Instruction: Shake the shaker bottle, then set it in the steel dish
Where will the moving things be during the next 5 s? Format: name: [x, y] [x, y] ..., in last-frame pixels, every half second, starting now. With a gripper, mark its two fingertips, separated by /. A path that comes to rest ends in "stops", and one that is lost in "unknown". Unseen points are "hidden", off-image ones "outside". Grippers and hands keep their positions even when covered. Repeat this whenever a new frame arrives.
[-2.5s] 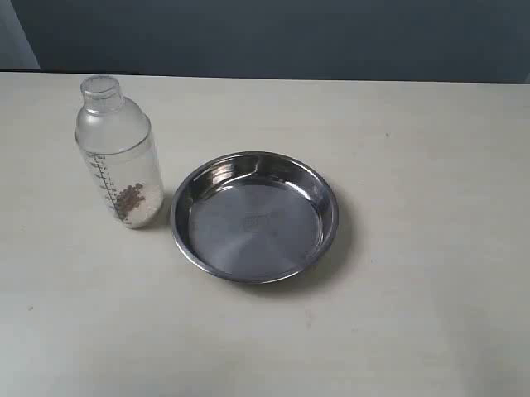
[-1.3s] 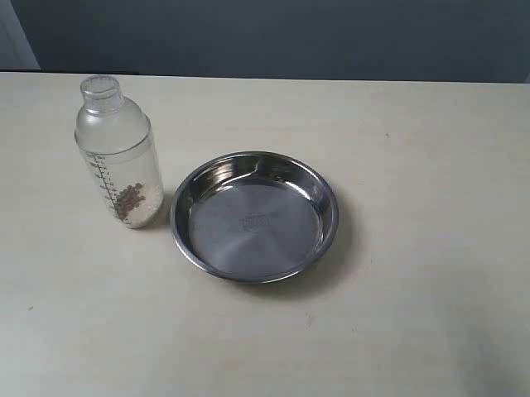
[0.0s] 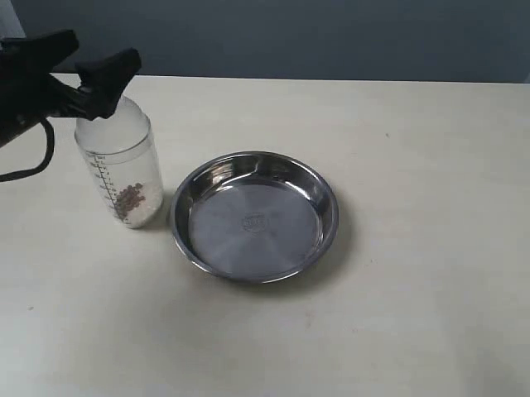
clear plastic shaker bottle: [119, 152] [118, 149] [117, 147] [119, 146] [124, 147] [128, 149] [129, 149] [121, 92] [198, 102] [236, 68] [251, 106]
robot's left gripper: [82, 25]/[142, 42] [101, 78]/[154, 95] [115, 117]/[164, 134] [115, 126]/[164, 143] [120, 127]/[163, 141] [133, 131]/[173, 152] [136, 133]/[176, 154] [127, 85]/[171, 103] [217, 120]/[260, 149] [246, 74]/[295, 101] [265, 82]/[316, 99]

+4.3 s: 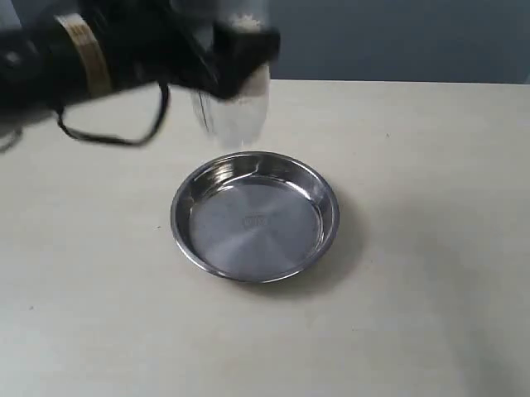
clear plastic shaker bottle: [229, 51] [247, 93] [257, 126] [258, 91] [245, 70] [234, 104] [241, 81] [253, 65] [234, 123] [253, 110] [192, 113]
robot's left gripper: [238, 31]/[292, 54] [260, 63]/[309, 84] [265, 93]/[317, 117] [268, 98]/[321, 114] [254, 106]/[308, 125] outside/[314, 6] [233, 139]/[288, 161] [253, 27]/[322, 54] [228, 99]/[289, 116] [238, 81]/[300, 114] [197, 109]/[259, 120]

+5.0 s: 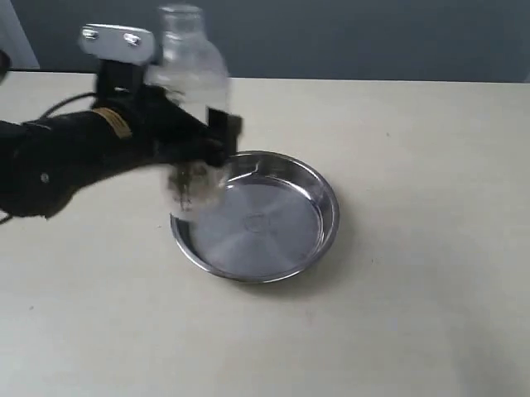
clear plastic shaker bottle: [192, 113] [247, 131] [263, 88] [280, 45] [271, 72] [255, 97] [226, 131] [205, 128] [240, 140] [259, 125] [239, 15]
robot's left gripper: [197, 109]/[259, 120] [233, 110]/[293, 139] [243, 15]/[316, 36] [273, 26]/[344, 51] [272, 79]/[337, 109] [260, 104]/[321, 126] [212, 118]/[274, 140] [218, 120]/[279, 141] [227, 137]/[286, 148] [217, 115]/[277, 122] outside

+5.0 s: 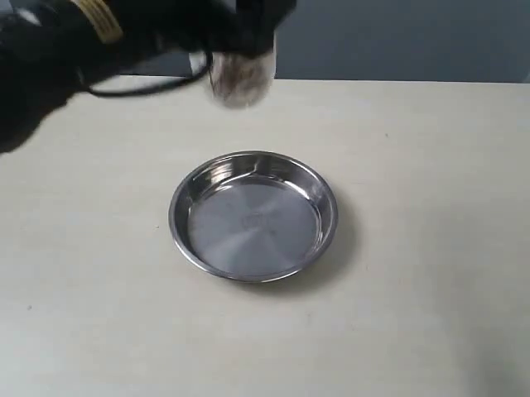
clear plastic shaker bottle: [239, 15] [244, 49] [250, 83] [246, 103] [231, 95] [227, 79] [239, 103] [242, 86] [235, 63] [236, 42] [246, 66]
robot's left gripper: outside [227, 1]/[299, 17] outside/[307, 15] [217, 91]/[281, 106] [216, 87]/[282, 103] [240, 88]/[303, 121] [228, 82]/[293, 99] [232, 71]/[298, 91] [198, 65]/[266, 74] [229, 84]/[293, 100] [229, 91]/[291, 107]

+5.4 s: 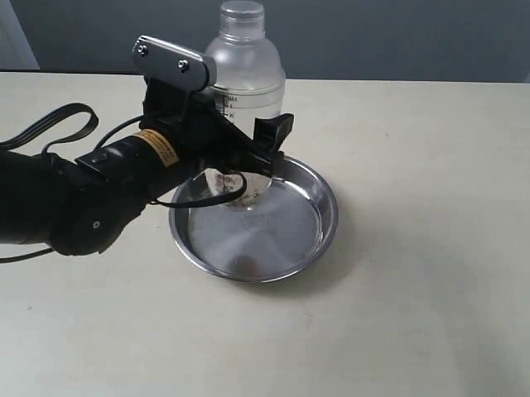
clear plastic shaker bottle: [243, 105] [250, 130] [258, 155] [263, 162] stops
robot's left gripper: [233, 92]/[295, 110] [234, 123]/[292, 136] [244, 141]/[298, 158] [255, 146]/[308, 168] [253, 137]/[317, 166] [251, 89]/[321, 122] [241, 18]/[253, 23] outside outside outside outside

